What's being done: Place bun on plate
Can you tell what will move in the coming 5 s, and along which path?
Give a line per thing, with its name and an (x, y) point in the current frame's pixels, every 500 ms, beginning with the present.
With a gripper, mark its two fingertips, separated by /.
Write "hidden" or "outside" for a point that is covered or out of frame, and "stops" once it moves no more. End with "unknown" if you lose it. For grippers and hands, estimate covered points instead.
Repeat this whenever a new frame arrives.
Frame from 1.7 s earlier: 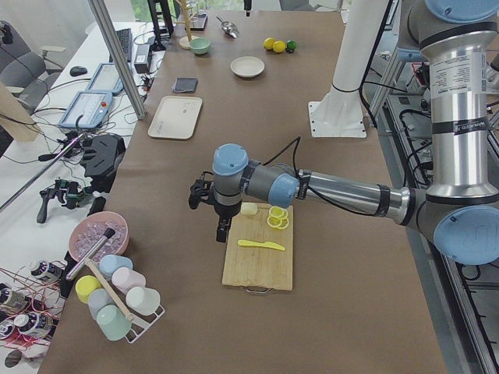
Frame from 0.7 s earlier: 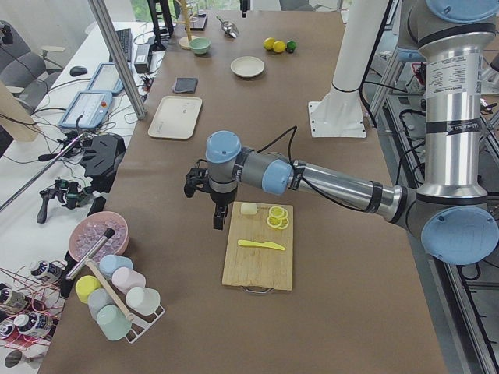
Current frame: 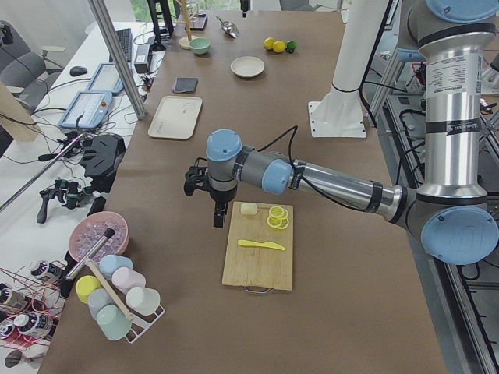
round cream plate: (247, 67) (247, 67) (247, 67) (247, 67) (247, 67) (247, 67) (248, 67) (249, 70) (250, 83) (250, 95) (251, 106)
robot's left gripper: (219, 225)/(225, 201) (220, 224)/(225, 201) (220, 223)/(225, 200) (221, 218)/(227, 196) (224, 213)/(229, 191) (225, 210)/(229, 188) (227, 209)/(230, 188) (233, 209)/(234, 188) (237, 211)/(238, 191) (240, 213)/(241, 194) (244, 215)/(245, 197)
robot's right gripper: (244, 18)/(242, 11) (245, 22)/(243, 16) (248, 29)/(245, 23) (250, 41)/(248, 35) (250, 50)/(248, 44) (248, 59)/(246, 54) (248, 62)/(247, 60) (245, 63)/(245, 62) (242, 73)/(242, 73) (248, 87)/(248, 87) (253, 96)/(253, 96)

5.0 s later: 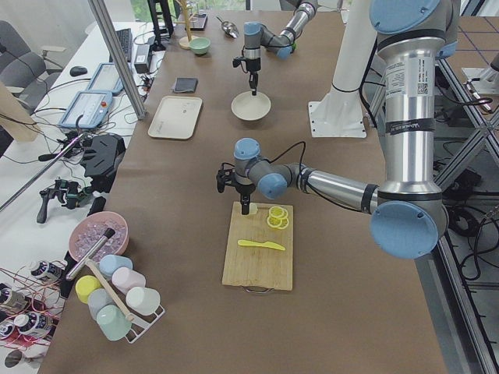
pale bun: (249, 209) (249, 209) (249, 209) (249, 197) (250, 174) (250, 146) (250, 118) (252, 112) (255, 113) stops
robot's left gripper: (244, 214)/(245, 197) (247, 217)/(248, 203) (248, 215)/(248, 206) (248, 206)/(248, 204) (243, 169)/(243, 166) (245, 130)/(245, 128) (249, 115)/(249, 113) (253, 114)/(253, 112) (257, 116)/(256, 112) (258, 118)/(256, 108) (254, 116)/(252, 102)
robot's right gripper: (253, 96)/(253, 95) (255, 99)/(255, 99) (256, 100)/(256, 100) (253, 98)/(255, 93) (242, 74)/(244, 70) (244, 55)/(243, 51) (250, 46)/(248, 41) (251, 45)/(250, 40) (251, 45)/(250, 39) (250, 44)/(249, 39) (249, 40)/(247, 35)

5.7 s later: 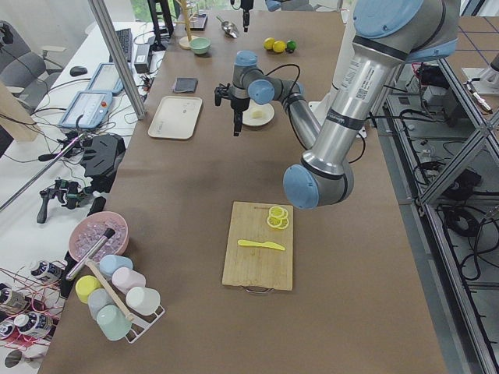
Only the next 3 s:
robot's left gripper: (229, 145)/(231, 131) (213, 184)/(220, 166) (217, 233)/(225, 210) (223, 244)/(230, 220) stops
robot's right gripper: (244, 31)/(243, 26) (244, 27)/(243, 22) (245, 23)/(243, 17) stops

